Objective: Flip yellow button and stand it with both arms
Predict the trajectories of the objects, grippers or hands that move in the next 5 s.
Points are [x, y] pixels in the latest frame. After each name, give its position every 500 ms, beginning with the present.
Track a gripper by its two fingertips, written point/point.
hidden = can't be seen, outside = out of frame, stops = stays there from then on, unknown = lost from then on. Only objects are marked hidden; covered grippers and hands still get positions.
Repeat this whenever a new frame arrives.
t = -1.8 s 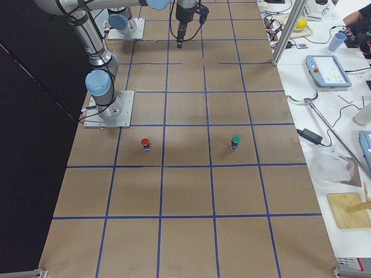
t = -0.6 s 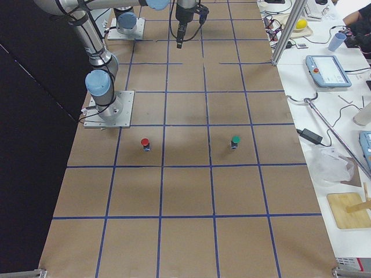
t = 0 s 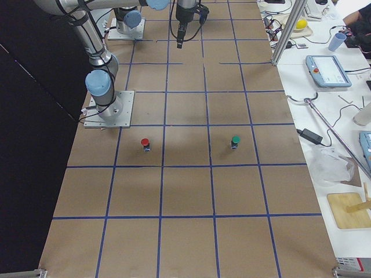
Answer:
robot's left gripper: outside outside outside/[179, 1] outside/[179, 1] [191, 1]/[181, 2] [191, 3]/[182, 4] [189, 3]/[184, 4] [191, 0]/[187, 1] [196, 1]/[192, 2] outside outside
robot's right gripper: [182, 37]/[179, 48] [183, 37]/[180, 48] [183, 37]/[180, 48] [182, 38]/[179, 48] [182, 38]/[179, 48] [183, 37]/[180, 48] [182, 38]/[179, 49] [180, 42]/[176, 52] [189, 31]/[179, 42] [201, 19]/[187, 28] [208, 7]/[192, 15]

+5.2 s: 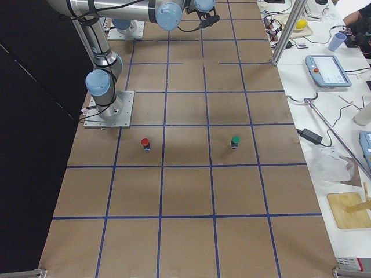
robot's left gripper: outside outside outside outside outside outside outside outside outside outside outside/[194, 1]
robot's right gripper: [209, 2]/[193, 10] outside outside outside outside outside outside outside outside [210, 19]/[202, 23] [197, 54]/[190, 58]

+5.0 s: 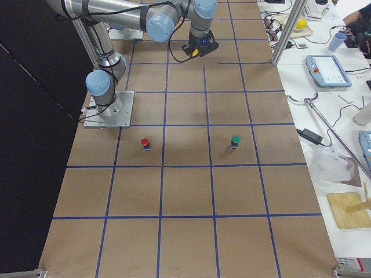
yellow push button: [194, 54] [195, 81] [197, 108] [199, 135] [197, 138] [195, 139] [192, 140] [191, 140] stops
robot's right gripper: [198, 52]/[191, 55] [190, 88]/[183, 90] [196, 118]/[189, 119] [202, 136]/[195, 138] [201, 138]/[194, 140] [198, 138]/[191, 140] [196, 138]/[188, 140] [198, 138]/[183, 141] [198, 127]/[184, 131] [206, 94]/[193, 101] [202, 61]/[192, 70]

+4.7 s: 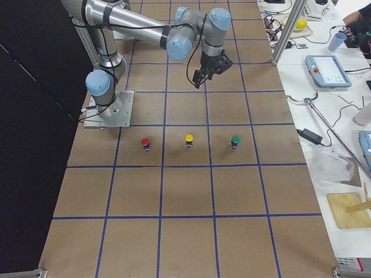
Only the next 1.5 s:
robot's right gripper: [208, 81]/[197, 88] [198, 53]/[189, 62] [190, 45]/[187, 56] [184, 41]/[183, 53]

